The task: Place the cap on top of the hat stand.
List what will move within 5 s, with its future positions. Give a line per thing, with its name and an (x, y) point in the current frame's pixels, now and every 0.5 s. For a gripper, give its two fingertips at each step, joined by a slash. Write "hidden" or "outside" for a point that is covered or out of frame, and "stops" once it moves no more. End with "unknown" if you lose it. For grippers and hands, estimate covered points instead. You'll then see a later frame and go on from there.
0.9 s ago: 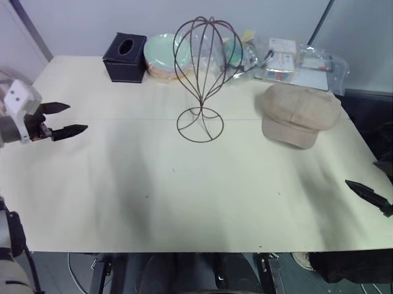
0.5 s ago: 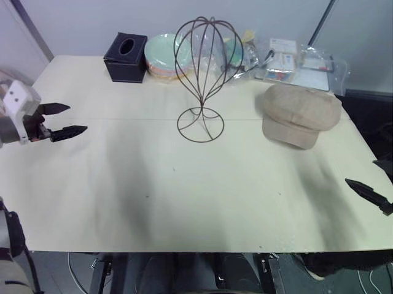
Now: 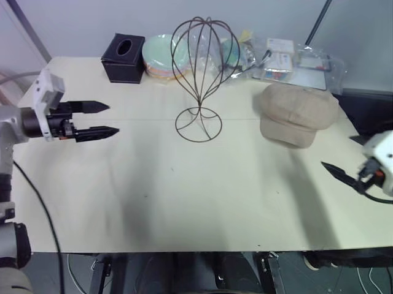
beige cap: (299, 114) (299, 114) (295, 112) (293, 106) (268, 65) (210, 57) (192, 59) (195, 61) (205, 62) (208, 62) (209, 62)
wire hat stand: (202, 77) (202, 77) (201, 77) (197, 77) (193, 76) (192, 77) (194, 78) (195, 78) (203, 78) (205, 78) (206, 78)
left gripper: (111, 107)/(120, 130) (145, 116)/(148, 144) (160, 119)/(161, 149) (150, 109)/(156, 137) (114, 84)/(128, 109) (92, 80)/(110, 102) (101, 81)/(119, 105) (144, 87)/(156, 123) (190, 101)/(188, 134) (228, 92)/(219, 123) (235, 102)/(229, 118)
right gripper: (349, 137)/(321, 162) (312, 131)/(297, 154) (289, 127)/(284, 142) (286, 117)/(283, 125) (271, 80)/(271, 89) (225, 82)/(231, 96) (213, 78)/(207, 109) (254, 103)/(240, 138) (305, 99)/(289, 129) (303, 106)/(288, 133) (296, 109)/(281, 137)

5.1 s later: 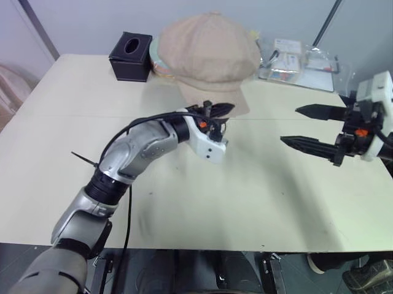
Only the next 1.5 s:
beige cap: (209, 62) (206, 54) (192, 59) (178, 65)
wire hat stand: (206, 78) (206, 78) (195, 80) (185, 81)
left gripper: (235, 105)/(230, 118) (230, 91)/(225, 100) (204, 100)/(199, 109) (178, 109)/(173, 118)
right gripper: (295, 110)/(280, 138) (290, 110)/(274, 138) (289, 106)/(276, 134) (288, 101)/(279, 130)

